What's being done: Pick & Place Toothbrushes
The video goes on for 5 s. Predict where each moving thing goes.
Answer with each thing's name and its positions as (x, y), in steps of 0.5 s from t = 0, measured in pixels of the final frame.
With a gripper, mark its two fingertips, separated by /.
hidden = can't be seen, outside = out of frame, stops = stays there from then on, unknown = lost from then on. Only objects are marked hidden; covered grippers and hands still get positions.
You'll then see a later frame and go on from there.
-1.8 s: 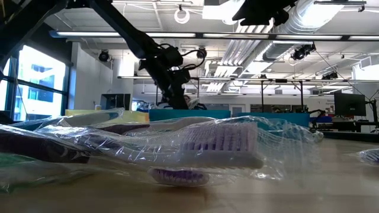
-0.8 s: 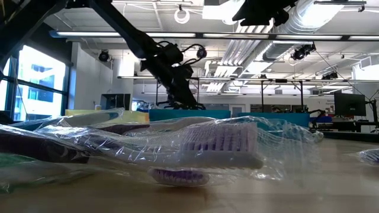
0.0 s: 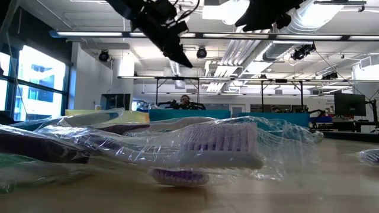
robot's left gripper: (191, 66)/(191, 66) (195, 42)/(195, 42) (173, 36)/(173, 36) (137, 18)/(137, 18) (135, 16)/(135, 16) (147, 4)/(147, 4) (147, 1)/(147, 1) (146, 4)/(146, 4) (145, 8)/(145, 8) (144, 12)/(144, 12) (144, 12)/(144, 12)
robot's right gripper: (237, 25)/(244, 30) (243, 26)/(249, 30) (243, 25)/(249, 30) (243, 26)/(249, 31) (240, 21)/(245, 29) (255, 13)/(256, 28) outside/(277, 14) outside (276, 6)/(276, 7) (315, 33)/(315, 33) outside

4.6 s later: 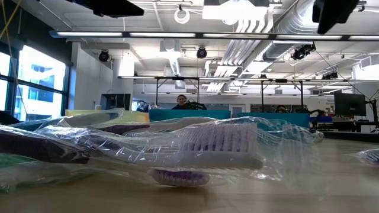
wrapped orange toothbrush: hidden hidden hidden hidden hidden hidden hidden hidden hidden (361, 133) (342, 121)
robot's right gripper: (323, 34)/(323, 35) outside outside outside outside outside outside outside outside outside outside

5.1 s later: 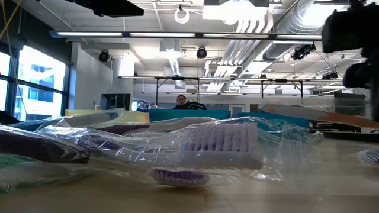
wrapped orange toothbrush: (338, 118) (270, 78) (235, 67) (212, 68) (189, 69) (189, 83) (189, 98) hidden hidden hidden hidden
robot's right gripper: (377, 121)/(376, 121) (278, 77)/(278, 77) (221, 54)/(221, 55) (206, 48)/(206, 48) (197, 73)/(198, 73) (199, 98)/(199, 98) (204, 109)/(205, 109) (202, 108)/(204, 108) (194, 73)/(198, 75) (193, 45)/(196, 48) (189, 36)/(191, 39)

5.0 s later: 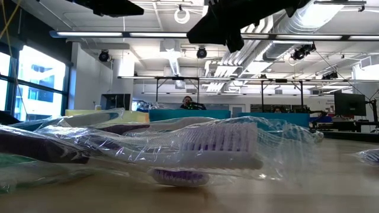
robot's left gripper: (144, 12)/(144, 12) (143, 15)/(143, 15) (143, 15)/(143, 15) (142, 16)/(142, 16) (141, 18)/(141, 18) stops
robot's right gripper: (189, 36)/(191, 39) (194, 27)/(195, 32) (231, 18)/(232, 22) (293, 38)/(292, 43) (374, 30)/(371, 37) outside outside outside outside outside outside

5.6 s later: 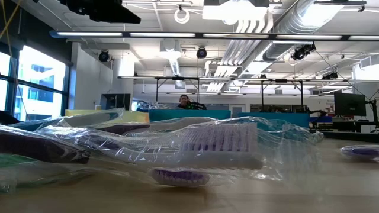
wrapped purple toothbrush: (366, 153) (368, 139) (348, 91) (291, 60) (251, 49) (239, 58) (242, 71) (249, 81) hidden hidden hidden
robot's right gripper: outside outside outside (305, 68)/(305, 69) (258, 56)/(259, 57) (244, 65)/(245, 65) (248, 76)/(249, 76) (255, 91)/(256, 91) (260, 114)/(261, 114) (271, 127)/(272, 127) (271, 127)/(272, 126)

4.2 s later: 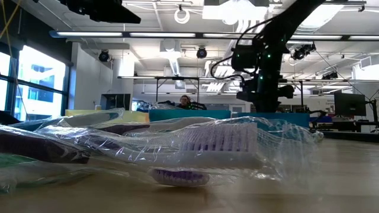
robot's left gripper: (140, 21)/(140, 21) (140, 21)/(140, 21) (140, 21)/(140, 21) (140, 21)/(140, 21) (140, 21)/(140, 21) (140, 21)/(140, 21) (140, 21)/(140, 21) (140, 23)/(140, 23) (140, 26)/(140, 26) (138, 32)/(138, 32) (138, 31)/(138, 31)
robot's right gripper: (263, 122)/(264, 122) (271, 127)/(272, 127) (270, 127)/(273, 126) (268, 123)/(271, 122) (263, 102)/(263, 102) (253, 76)/(253, 76) (255, 40)/(256, 40) (262, 34)/(262, 34) (261, 37)/(261, 37) (260, 38)/(260, 38) (280, 74)/(280, 74)

